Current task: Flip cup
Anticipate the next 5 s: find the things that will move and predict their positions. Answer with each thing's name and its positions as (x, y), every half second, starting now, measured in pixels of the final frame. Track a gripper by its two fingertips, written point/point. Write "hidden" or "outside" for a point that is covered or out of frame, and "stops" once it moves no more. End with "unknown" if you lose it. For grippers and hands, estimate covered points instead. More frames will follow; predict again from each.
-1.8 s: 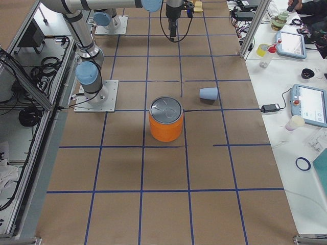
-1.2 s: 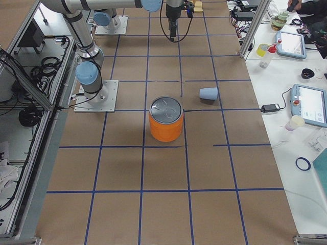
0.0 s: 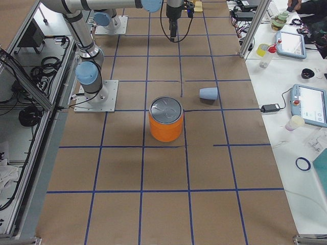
light blue cup: (208, 93) (208, 93) (208, 93) (208, 93) (208, 93) (208, 93) (209, 92) (211, 85) (205, 64) (199, 50) (193, 45)
robot's right gripper: (171, 31)/(172, 41) (176, 39)/(176, 49) (191, 57)/(191, 68) (199, 73)/(199, 83) (203, 84)/(203, 94) (206, 89)/(205, 100) (207, 91)/(206, 100) (208, 82)/(210, 90) (201, 59)/(208, 65) (194, 49)/(204, 50) (187, 45)/(196, 44)

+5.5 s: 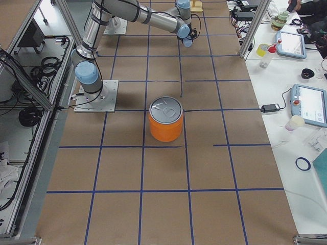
robot's left gripper: outside outside outside outside outside outside (178, 2)/(179, 2) (181, 19)/(182, 17) (183, 29)/(184, 26) (183, 35)/(185, 31) (182, 38)/(184, 34)
robot's right gripper: (182, 44)/(191, 42) (180, 45)/(189, 44) (179, 46)/(188, 44) (178, 43)/(189, 41) (180, 39)/(192, 39) (181, 46)/(190, 52) (180, 44)/(183, 52) (173, 35)/(174, 45) (171, 35)/(172, 45) (173, 35)/(173, 46) (174, 36)/(173, 47)

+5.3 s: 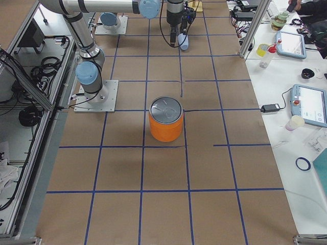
light blue cup: (183, 42) (184, 42) (186, 35) (188, 28) (189, 23) (192, 21) (194, 18) (195, 20) stops
robot's left gripper: (182, 39)/(184, 35) (184, 37)/(184, 37) (185, 35)/(185, 34) (188, 25)/(188, 25) (191, 17)/(191, 18) (192, 17)/(192, 18) (192, 20)/(192, 20) (192, 17)/(192, 21) (192, 7)/(190, 14) outside outside

